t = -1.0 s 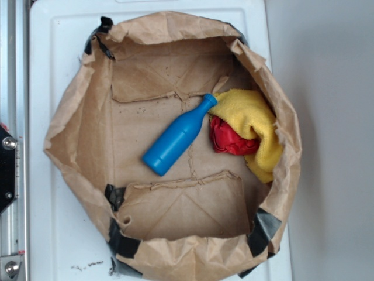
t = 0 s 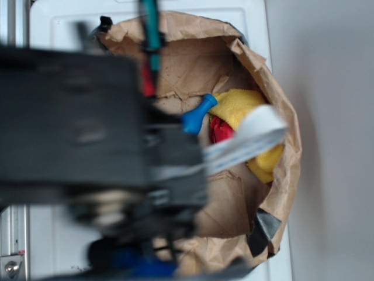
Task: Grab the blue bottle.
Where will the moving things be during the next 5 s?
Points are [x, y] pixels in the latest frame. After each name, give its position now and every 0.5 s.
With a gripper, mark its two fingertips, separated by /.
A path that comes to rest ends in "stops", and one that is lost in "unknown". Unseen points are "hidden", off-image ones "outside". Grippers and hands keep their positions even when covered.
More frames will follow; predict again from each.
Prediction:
blue plastic bottle: [178, 137] [178, 137] [178, 137] [178, 137] [178, 137] [180, 139] [168, 130] stops
black robot gripper: [93, 190]/[120, 261] [157, 124]/[186, 190] [164, 112]/[192, 174] [153, 106]/[179, 159] [152, 102]/[176, 149] [148, 111]/[174, 155] [129, 129]/[149, 171] [131, 129]/[151, 167] [134, 130]/[154, 164] [139, 127]/[155, 163] [146, 122]/[167, 170]

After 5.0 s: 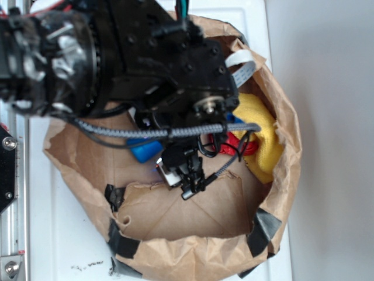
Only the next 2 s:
blue plastic bottle: [170, 131] [170, 132] [172, 133] [176, 138] [164, 143]
black robot gripper: [146, 122]/[167, 170] [158, 121]/[183, 166] [170, 118]/[190, 157] [167, 125]/[187, 157] [149, 128]/[171, 160]

